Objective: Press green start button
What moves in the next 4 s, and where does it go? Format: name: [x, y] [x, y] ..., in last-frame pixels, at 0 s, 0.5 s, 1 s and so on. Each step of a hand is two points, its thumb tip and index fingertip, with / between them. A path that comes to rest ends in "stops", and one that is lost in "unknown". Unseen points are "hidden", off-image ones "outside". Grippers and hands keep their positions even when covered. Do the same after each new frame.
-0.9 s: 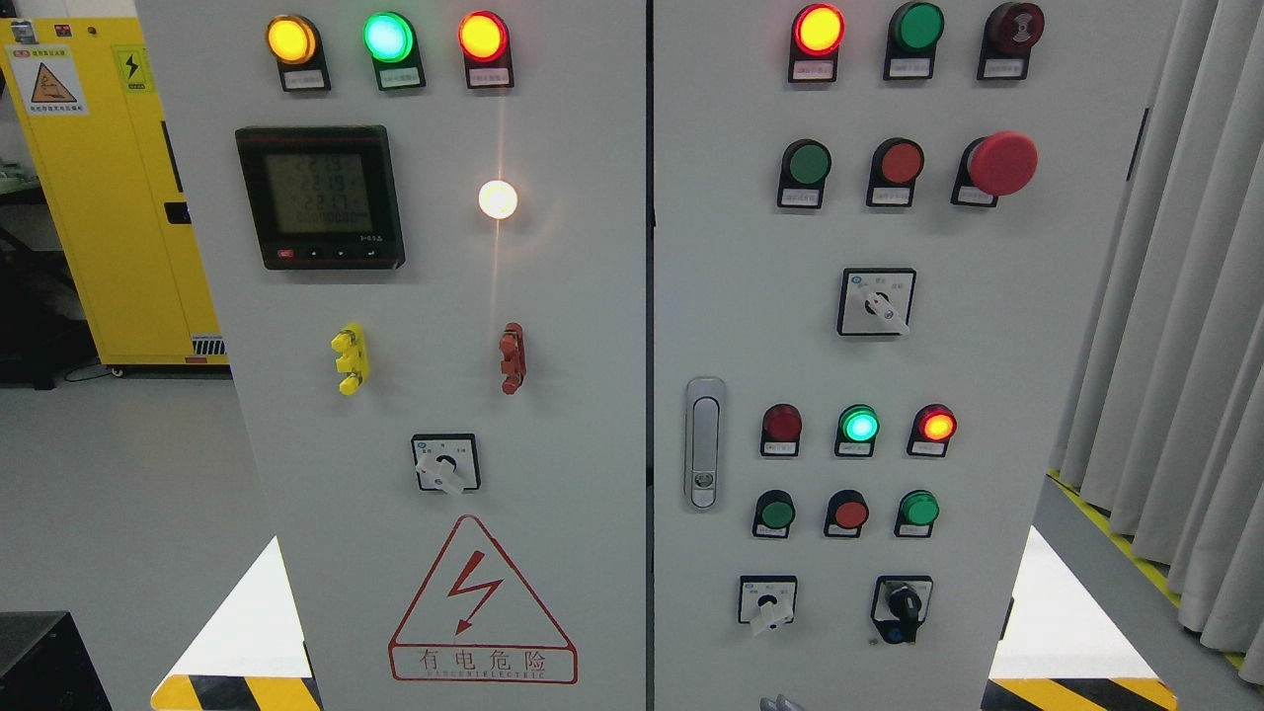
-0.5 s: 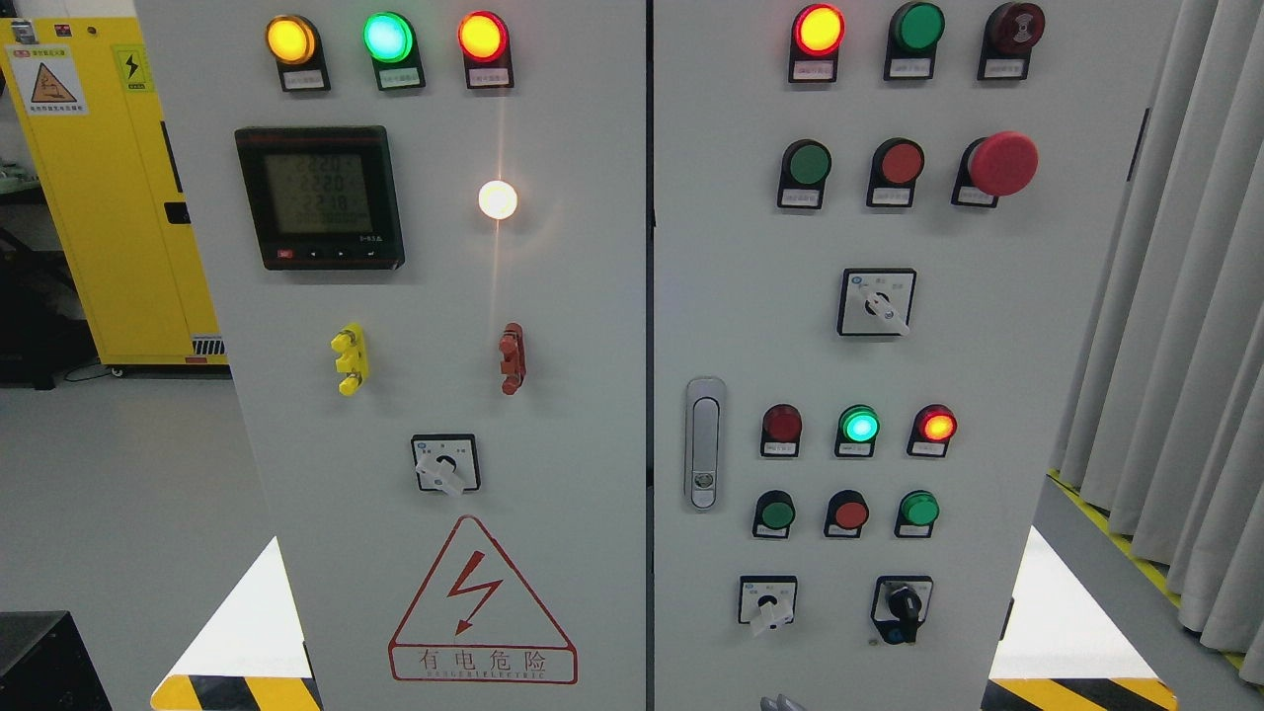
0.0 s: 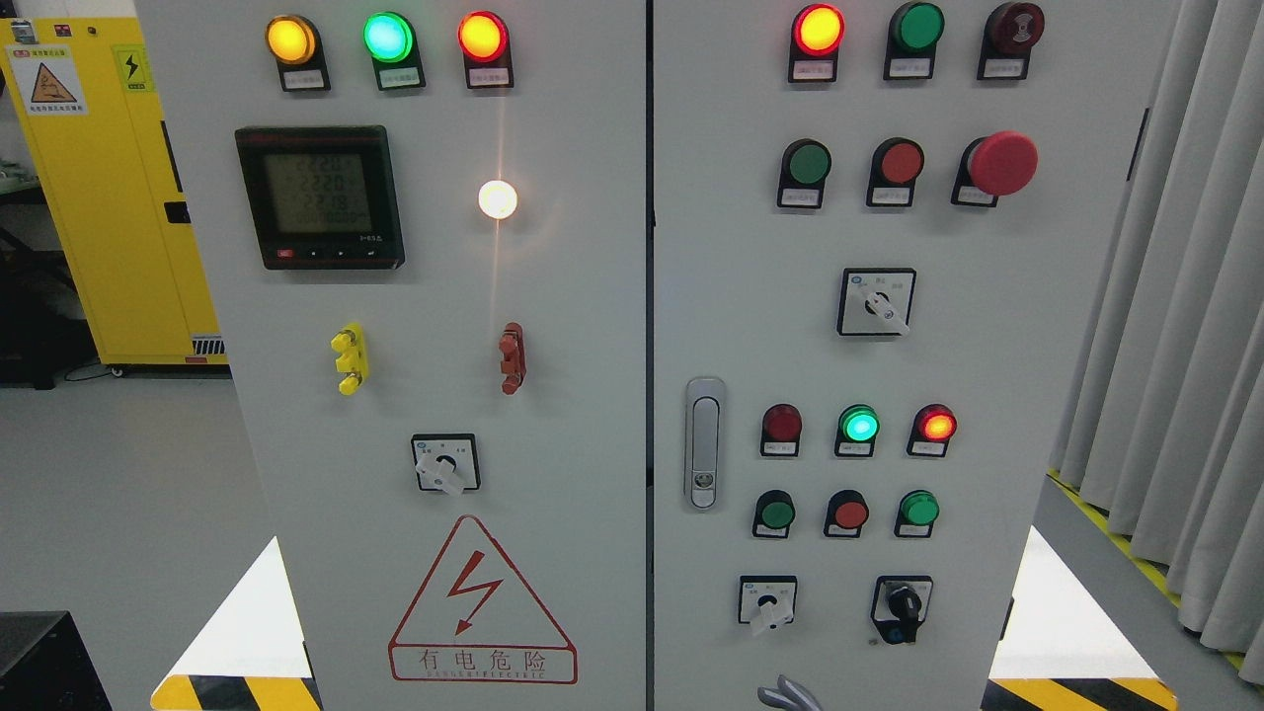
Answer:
robot hand: outside outside [756, 643]/[762, 529] [767, 623]/[770, 518] [777, 617]/[777, 521] [778, 613]/[780, 521] [778, 607]/[780, 516] [787, 615]/[785, 517] [798, 634]/[806, 539]

